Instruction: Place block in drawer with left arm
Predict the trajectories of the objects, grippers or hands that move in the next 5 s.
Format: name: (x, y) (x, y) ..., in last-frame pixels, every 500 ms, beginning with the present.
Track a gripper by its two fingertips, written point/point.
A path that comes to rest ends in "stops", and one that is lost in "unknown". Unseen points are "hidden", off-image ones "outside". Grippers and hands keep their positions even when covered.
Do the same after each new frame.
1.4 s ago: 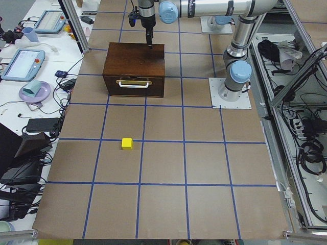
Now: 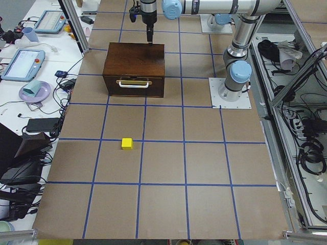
robot's left gripper: (151, 46)/(152, 37) (151, 46)/(152, 36) (152, 47)/(152, 37) (150, 51)/(150, 40) (145, 64)/(146, 52) (141, 81)/(144, 67) (138, 94)/(141, 79) (139, 102)/(141, 88) (139, 102)/(140, 88) stops

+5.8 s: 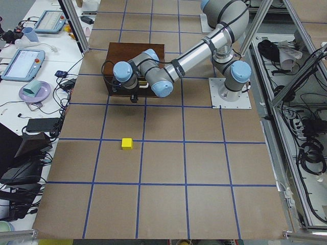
wooden drawer with white handle: (134, 77) (134, 77) (134, 77) (134, 78) (134, 79) (134, 80) (134, 81) (134, 82) (134, 84) (133, 86) (133, 87)
robot's left gripper: (137, 99)/(137, 85) (134, 99)/(135, 85) (133, 100)/(135, 86) (132, 102)/(134, 88) (131, 103)/(134, 90) (131, 104)/(134, 90) (130, 105)/(134, 92) (128, 106)/(133, 93) (127, 107)/(132, 94) (126, 109)/(131, 95) (126, 113)/(131, 99)

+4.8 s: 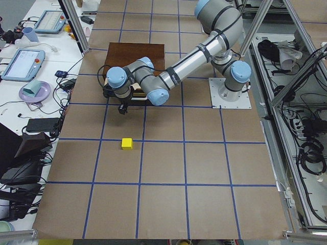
robot's left gripper: (126, 112)/(131, 98) (126, 114)/(131, 100) (125, 117)/(131, 103) (125, 119)/(131, 105) (125, 120)/(131, 106) (124, 119)/(131, 105) (123, 130)/(129, 115) (123, 141)/(127, 126) (124, 149)/(127, 134) (125, 151)/(127, 137) (125, 152)/(127, 139)

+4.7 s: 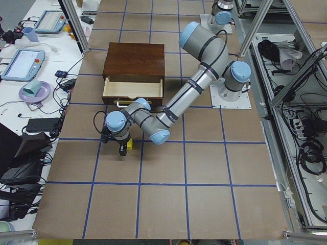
yellow block: (127, 144) (126, 140) (125, 137) (124, 125) (123, 93) (125, 81) (128, 85) (130, 88) (131, 90) stops
robot's left gripper: (125, 152)/(127, 138) (125, 151)/(127, 140) (123, 145)/(124, 137) (122, 125)/(124, 116) (120, 97)/(122, 88) (123, 85)/(124, 77) (126, 90)/(127, 82) (129, 93)/(130, 85) (130, 94)/(131, 86) (130, 93)/(131, 79) (130, 81)/(132, 67)

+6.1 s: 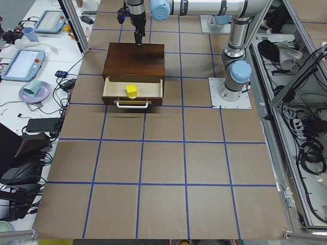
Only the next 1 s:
robot's left gripper: (142, 48)/(144, 37) (150, 47)/(153, 37) (152, 47)/(155, 37)

